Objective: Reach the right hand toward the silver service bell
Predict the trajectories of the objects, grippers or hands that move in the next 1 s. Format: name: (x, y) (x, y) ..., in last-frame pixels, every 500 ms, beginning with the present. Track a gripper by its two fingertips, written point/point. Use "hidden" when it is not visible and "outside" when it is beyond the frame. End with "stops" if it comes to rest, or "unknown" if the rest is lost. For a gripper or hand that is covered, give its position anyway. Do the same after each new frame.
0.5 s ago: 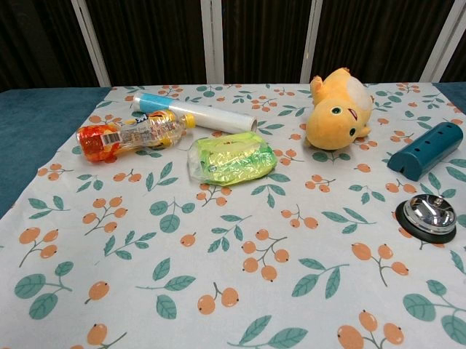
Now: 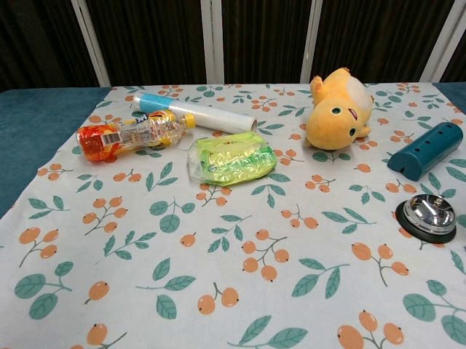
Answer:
orange robot gripper: outside (435, 163)/(436, 161) (434, 180)/(435, 177)

